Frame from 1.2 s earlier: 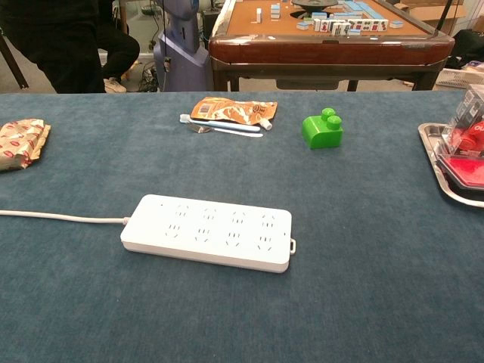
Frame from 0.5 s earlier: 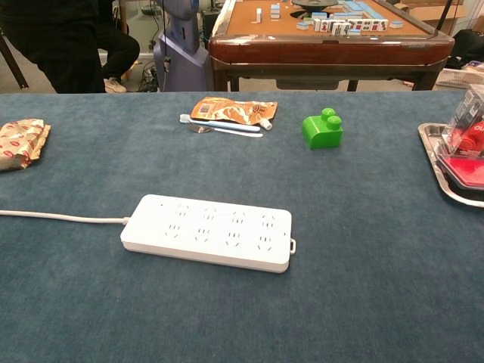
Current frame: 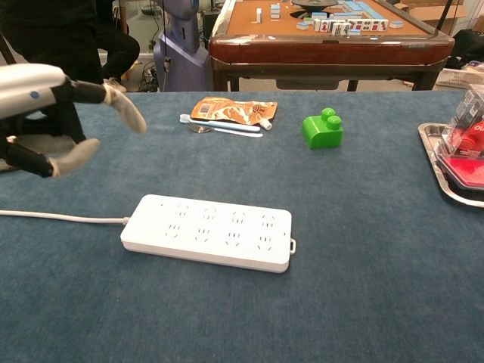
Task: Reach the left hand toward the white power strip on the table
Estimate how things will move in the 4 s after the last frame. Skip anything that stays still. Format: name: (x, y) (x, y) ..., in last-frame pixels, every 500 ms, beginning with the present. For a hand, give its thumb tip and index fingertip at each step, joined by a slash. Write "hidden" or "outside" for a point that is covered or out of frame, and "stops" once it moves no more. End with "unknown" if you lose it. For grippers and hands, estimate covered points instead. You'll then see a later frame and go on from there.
five-fingered robot hand: (96, 142)/(142, 130) (124, 185)/(163, 176) (124, 204)/(162, 194) (125, 220)/(161, 209) (121, 226)/(156, 217) (120, 227)/(157, 216) (61, 175)/(100, 159) (0, 141)/(38, 129) outside

